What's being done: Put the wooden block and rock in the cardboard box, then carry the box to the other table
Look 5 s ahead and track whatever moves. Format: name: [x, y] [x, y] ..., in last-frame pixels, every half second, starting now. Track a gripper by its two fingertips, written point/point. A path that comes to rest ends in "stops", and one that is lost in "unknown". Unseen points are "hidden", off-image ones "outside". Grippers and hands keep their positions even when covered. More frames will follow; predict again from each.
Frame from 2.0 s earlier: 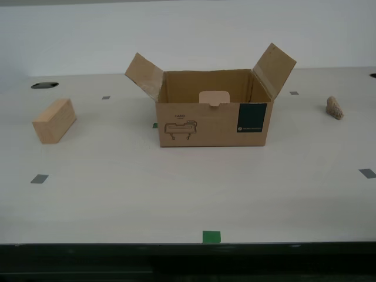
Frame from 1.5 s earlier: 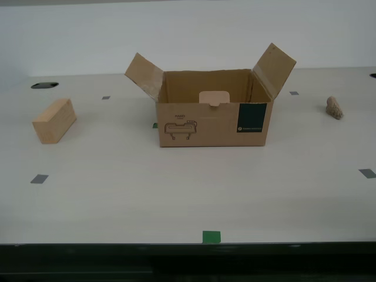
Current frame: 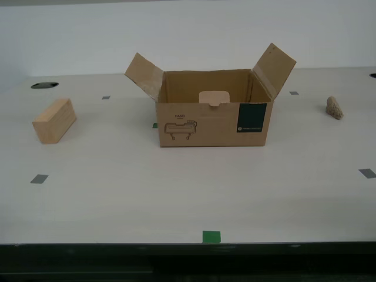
left gripper: outside outside outside outside [0, 14]/[5, 11] [0, 44]/[29, 42] [10, 78]/[52, 76] [18, 88]/[58, 86] [20, 92]/[59, 90] stops
right gripper: outside outside outside outside outside outside outside [354, 46]/[375, 41] [342, 61]/[375, 57] [329, 84]/[365, 80] [322, 96]/[356, 92]

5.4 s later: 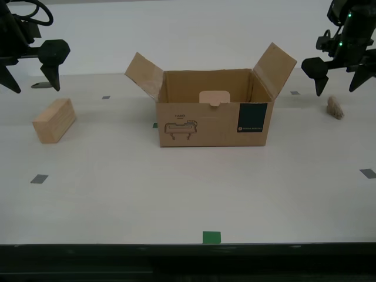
left gripper: [19, 93]/[58, 91] [20, 93]/[59, 90] [30, 103]/[67, 102] [40, 114]/[75, 113] [45, 121]/[80, 121] [43, 125]/[79, 124] [42, 127]/[79, 127] [43, 128]/[77, 127] [47, 129]/[71, 129] stops
right gripper: [318, 96]/[351, 92] [318, 113]/[348, 109] [317, 112]/[347, 108] [317, 111]/[346, 107] [317, 111]/[346, 107] [316, 110]/[345, 106] [316, 110]/[344, 106] [317, 110]/[341, 106] [317, 110]/[338, 106] [319, 109]/[335, 106] [322, 109]/[333, 106]

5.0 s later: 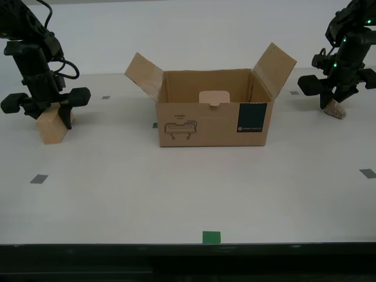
wooden block: [55, 122] [52, 114] [48, 106] [41, 87] [31, 68] [25, 49] [31, 34] [41, 14] hidden hidden hidden
small speckled rock: [334, 109] [336, 107] [340, 93] [347, 70] [355, 49] [365, 23] [370, 6] [372, 0] hidden hidden hidden
left gripper: [49, 129]/[70, 129] [46, 121]/[67, 120] [43, 115]/[65, 114] [35, 96]/[59, 95] [26, 78]/[52, 76] [19, 60]/[47, 58] [26, 45]/[54, 43] [35, 25]/[65, 23] outside outside outside
right gripper: [322, 109]/[333, 106] [323, 107]/[335, 104] [327, 94]/[340, 91] [333, 72]/[347, 68] [340, 51]/[354, 47] [348, 24]/[363, 20] [352, 8]/[368, 4] outside outside outside outside

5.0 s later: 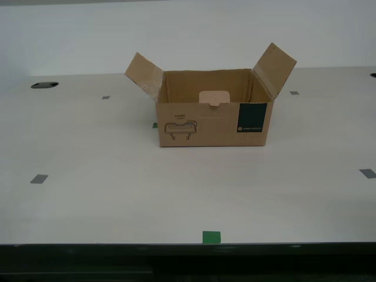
wooden block: hidden hidden hidden hidden hidden [174, 54] [179, 67] stops
small speckled rock: hidden hidden hidden hidden hidden [255, 39] [252, 50] [245, 70] stops
left gripper: outside outside outside outside outside [170, 54]/[192, 56] [175, 67]/[196, 70] stops
right gripper: outside outside outside outside outside [238, 32]/[253, 31] [236, 43]/[250, 41] [231, 63]/[244, 63] stops

